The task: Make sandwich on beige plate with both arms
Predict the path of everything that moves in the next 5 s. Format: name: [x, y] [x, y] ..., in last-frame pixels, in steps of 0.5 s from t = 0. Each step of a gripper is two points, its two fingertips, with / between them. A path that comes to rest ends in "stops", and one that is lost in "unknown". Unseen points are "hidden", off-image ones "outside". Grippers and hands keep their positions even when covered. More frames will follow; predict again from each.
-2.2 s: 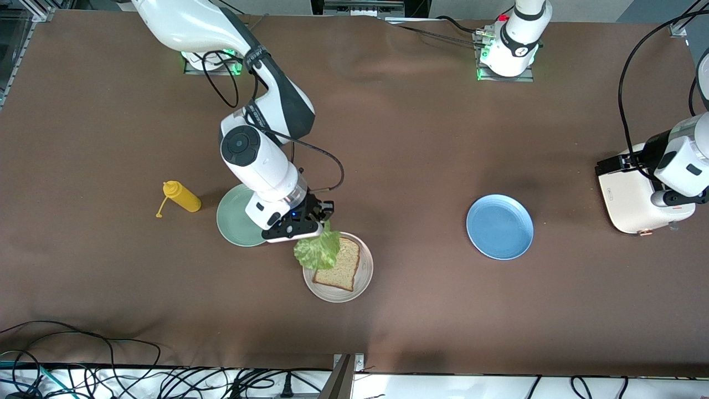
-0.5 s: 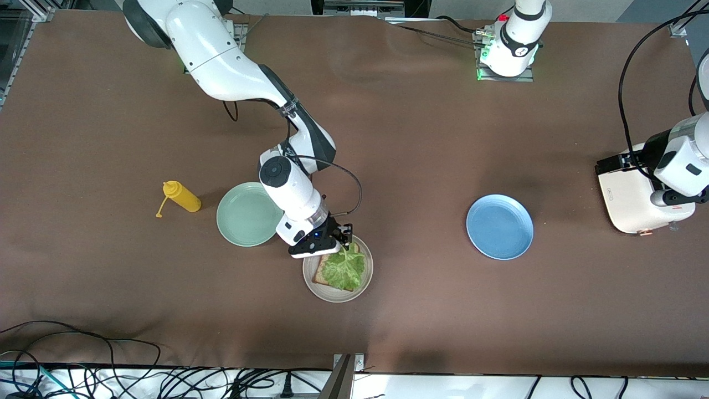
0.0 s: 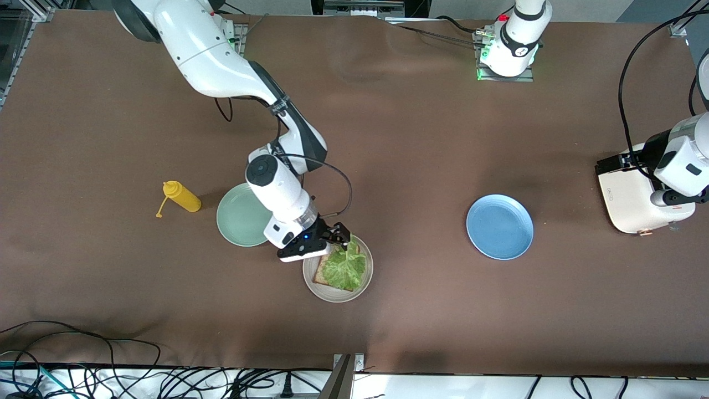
robot's left gripper: [598, 170]/[637, 164] [598, 170]/[637, 164] [604, 170]/[643, 163] [613, 169]/[652, 161] [614, 169]/[653, 161] [616, 169]/[655, 161] [616, 169]/[656, 161] [617, 169]/[657, 162] [622, 168]/[661, 161] stops
robot's right gripper: [313, 255]/[342, 249] [260, 242]/[291, 230] [219, 213]/[248, 195] [173, 189]/[197, 162] [127, 174]/[141, 142] [120, 167]/[125, 135] [144, 173]/[144, 144] [163, 186]/[164, 158] [165, 201]/[166, 172] [176, 204]/[178, 176] [185, 206]/[186, 179]

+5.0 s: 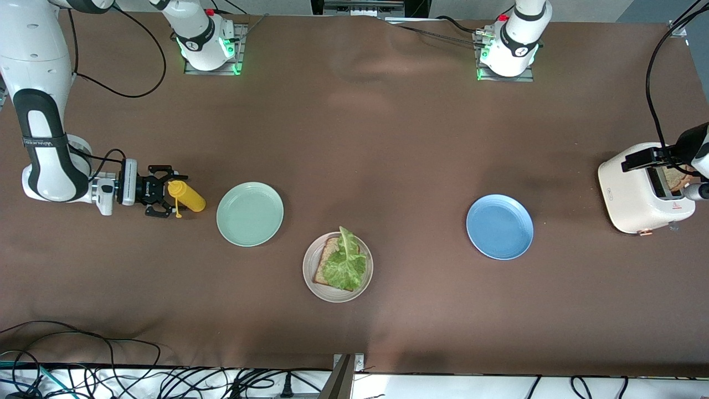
yellow mustard bottle: [186, 196] [186, 196] [180, 201] [176, 205] [191, 205] [224, 206] [252, 204] [271, 205] [278, 222] [279, 243] [283, 247]
robot's right gripper: [185, 207]/[186, 179] [189, 210]/[191, 183] [197, 206]/[198, 193] [180, 215]/[181, 207] [184, 213]/[184, 205] [210, 218]/[211, 210] [235, 211]/[237, 203] [265, 203]/[268, 195] [261, 230]/[264, 223] [266, 248]/[267, 241] [276, 251]/[277, 245]

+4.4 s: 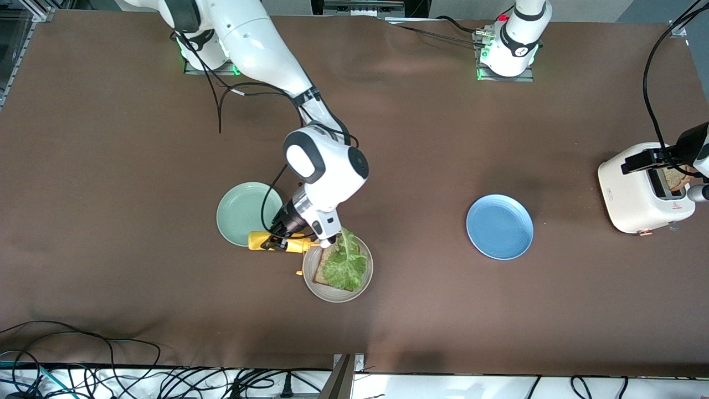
yellow mustard bottle: [278, 243] [282, 247] [285, 251] [276, 253] [267, 245] [256, 221] [219, 210] [192, 205] [182, 202] stops
robot's left gripper: [624, 169]/[665, 165] [624, 169]/[665, 165] [624, 169]/[665, 165] [624, 169]/[665, 165] [624, 169]/[665, 165] [624, 169]/[665, 165] [624, 169]/[665, 165] [640, 168]/[681, 161] [664, 163]/[706, 158] [672, 160]/outside [667, 163]/[698, 158]
robot's right gripper: [262, 248]/[263, 241] [277, 251]/[277, 245] [269, 257]/[270, 251] [262, 266]/[264, 260] [255, 244]/[258, 238] [236, 219]/[240, 212] [210, 214]/[213, 206] [192, 208]/[192, 200] [192, 207]/[191, 199] stops

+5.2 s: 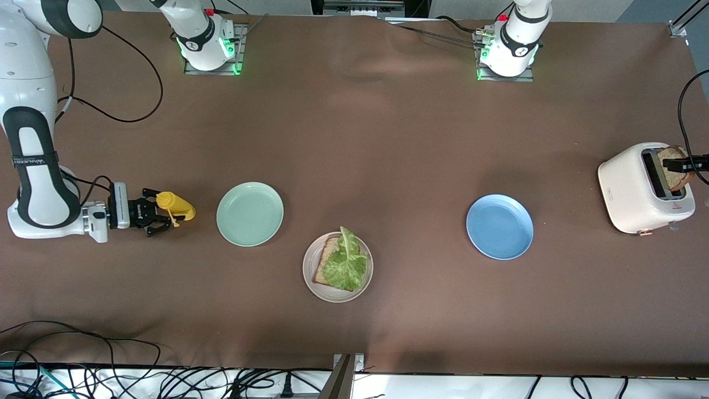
toasted bread slice: [675, 170] [675, 170] [677, 167] [678, 157] [631, 163] [556, 183] [474, 208] [423, 222] [385, 231] [347, 240] [337, 244]
robot's left gripper: [666, 163]/[689, 159] [675, 160]/[680, 160] [684, 160]/[689, 160] [694, 140]/[698, 140] [647, 147]/[651, 147] [559, 167]/[562, 166] [480, 196]/[482, 194] [415, 210]/[417, 208] [363, 210]/[366, 208] [336, 219]/[338, 217] [332, 227]/[334, 226]
robot's right gripper: [184, 215]/[182, 203] [165, 229]/[163, 201] [125, 229]/[125, 199] [95, 219]/[102, 184] [79, 203]/[99, 170] [69, 178]/[103, 156] [81, 156]/[121, 149] [92, 138]/[133, 137] [77, 132]/[120, 132] stops

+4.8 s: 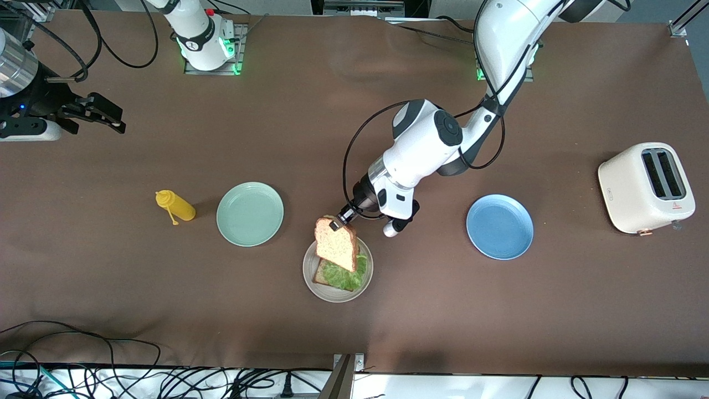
toasted bread slice: [337, 244] [338, 244] [339, 245] [341, 248] [339, 253] [336, 260] stops
robot's left gripper: [331, 226]/[333, 225] [332, 227]/[334, 226] [333, 228]/[334, 226] [337, 231]/[338, 230] [330, 237]/[332, 235] [330, 248]/[332, 246] [329, 250]/[331, 248] [331, 251]/[333, 250] [332, 252]/[334, 250] [334, 253]/[336, 251] [330, 248]/[332, 247]

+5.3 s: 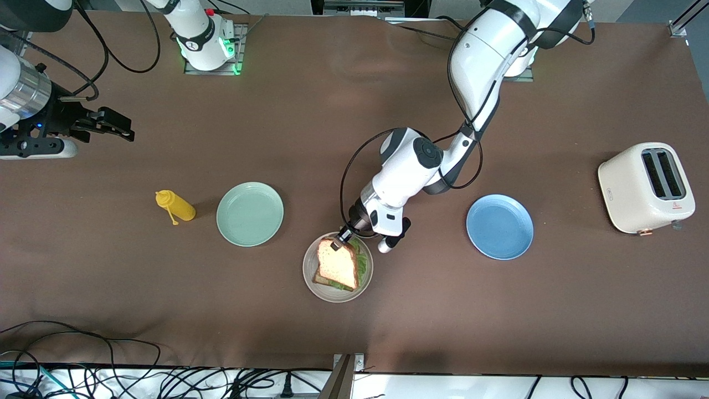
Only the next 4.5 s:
robot's left gripper: [332, 247]/[333, 245] [329, 246]/[339, 236] [332, 237]/[346, 226] [336, 230]/[354, 219] [355, 223]/[378, 208] [422, 217]/[450, 197] [509, 196]/[544, 180] [575, 171]/[613, 161] [588, 151]/[627, 145] [592, 144]/[634, 143]

